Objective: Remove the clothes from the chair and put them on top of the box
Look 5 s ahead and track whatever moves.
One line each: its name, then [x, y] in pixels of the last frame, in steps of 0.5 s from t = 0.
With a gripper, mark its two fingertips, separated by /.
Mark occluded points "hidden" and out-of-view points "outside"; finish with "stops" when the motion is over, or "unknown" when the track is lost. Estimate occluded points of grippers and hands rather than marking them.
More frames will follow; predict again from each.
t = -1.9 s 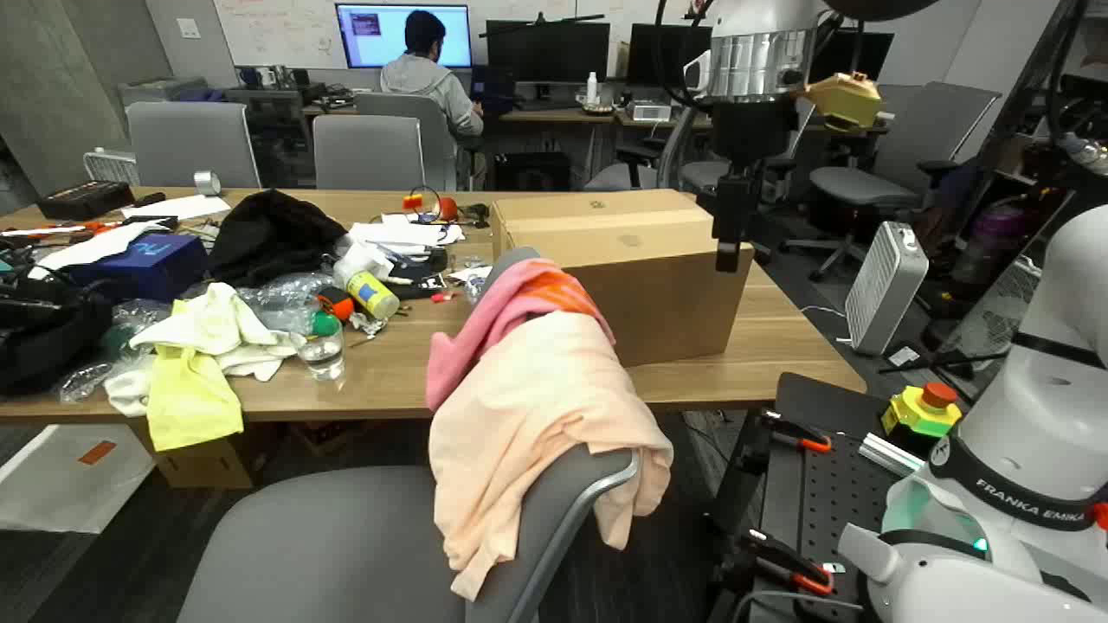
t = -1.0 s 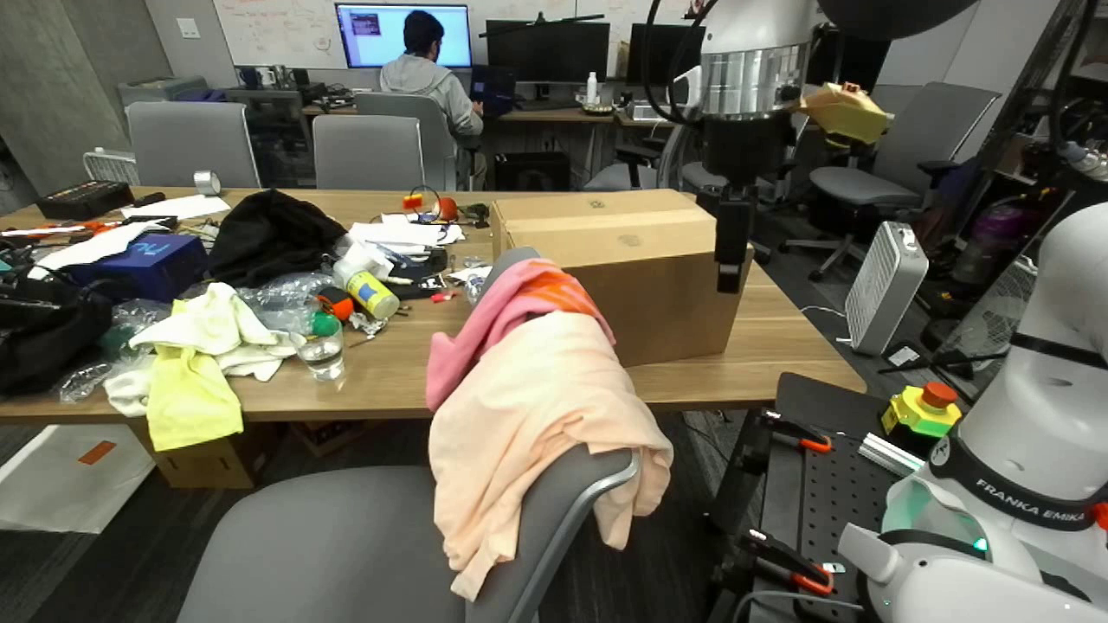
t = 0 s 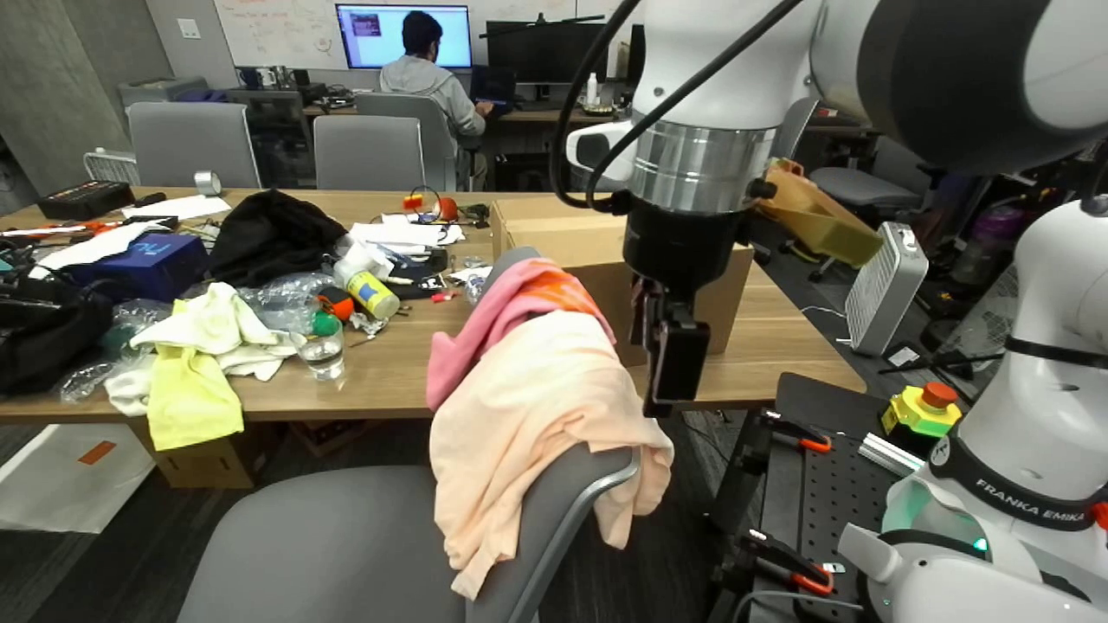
peach shirt: [538, 427] [538, 427] [538, 427] [538, 430] [544, 438] [545, 365] [542, 273] [533, 212] [530, 176] [580, 151] [629, 125]
gripper: [639, 342]/[655, 409] [598, 357]/[610, 428] [591, 368]/[601, 439] [587, 382]/[592, 425] [575, 373]/[576, 380] [552, 249]/[551, 254] [540, 132]/[537, 135] [535, 71]/[531, 73] [554, 47]/[549, 48] [618, 20]/[613, 21] [658, 17]/[653, 18]

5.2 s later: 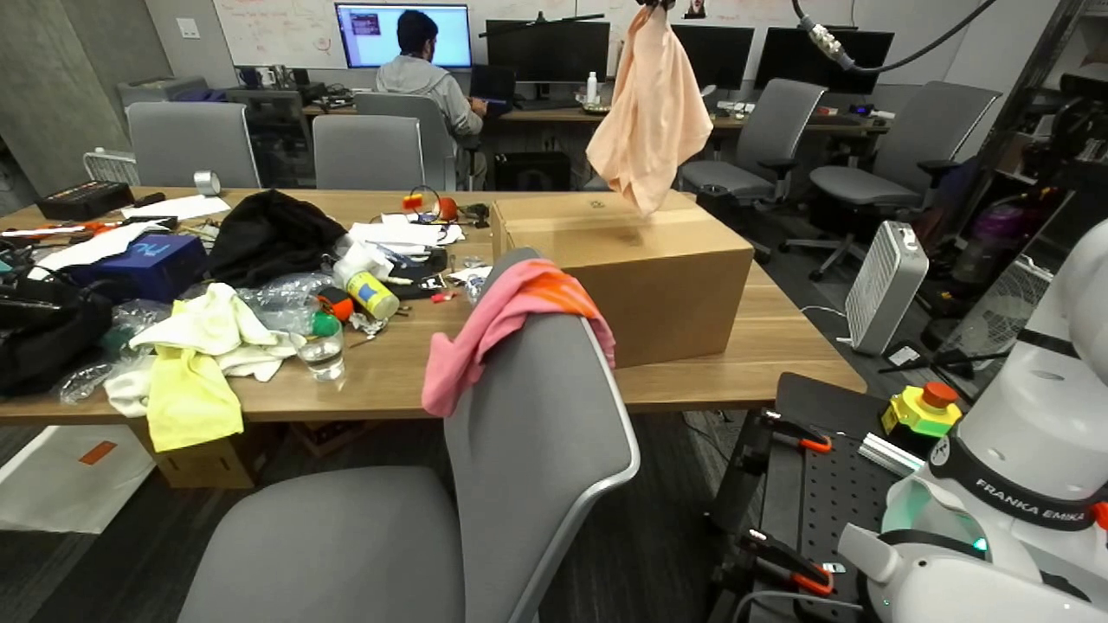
peach shirt: [649, 114] [654, 202] stops
gripper: [662, 20]/[656, 21] [673, 33]/[649, 38] [675, 55]/[626, 73] [694, 113]/[652, 141] [703, 188]/[675, 225] [663, 239]/[651, 284] [611, 256]/[598, 306] [588, 278]/[570, 329] [572, 279]/[552, 333] [567, 262]/[543, 316] [571, 259]/[544, 312]

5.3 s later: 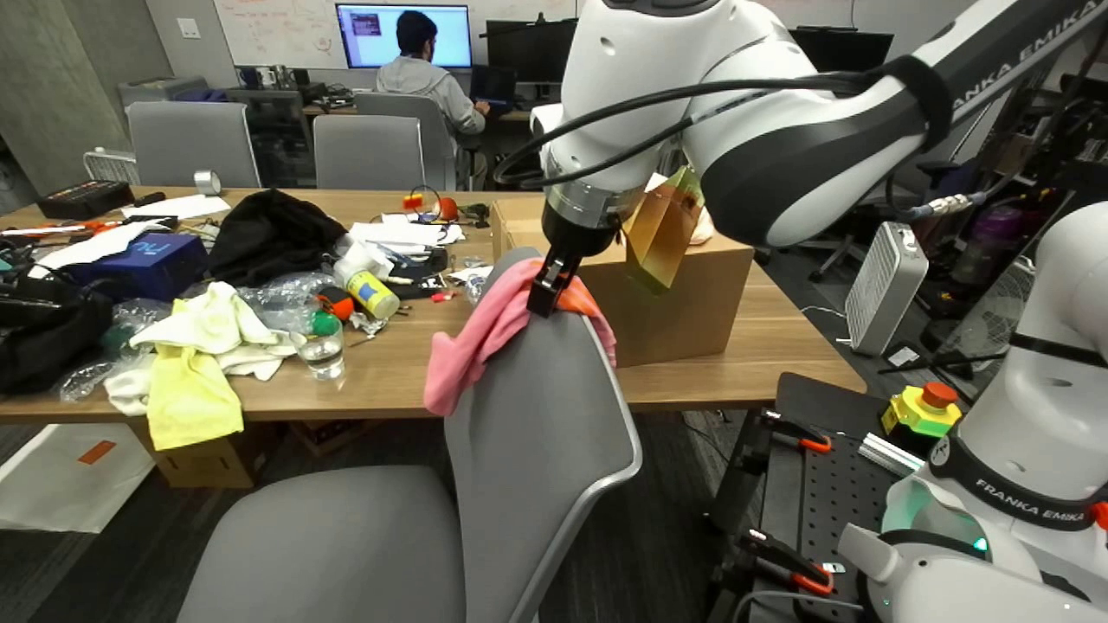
pink and orange garment: [512, 324] [525, 275] [537, 226] [550, 178] [576, 154] [601, 130] [615, 126] [611, 197] stops
gripper: [566, 268]/[544, 308] [557, 284]/[552, 295] [549, 246]/[544, 251] [573, 97]/[567, 101] [604, 97]/[598, 100] [642, 79]/[636, 82] [644, 54]/[634, 56] [652, 69]/[613, 81] [664, 103]/[617, 125] [722, 100]/[690, 119] [771, 117]/[755, 118]

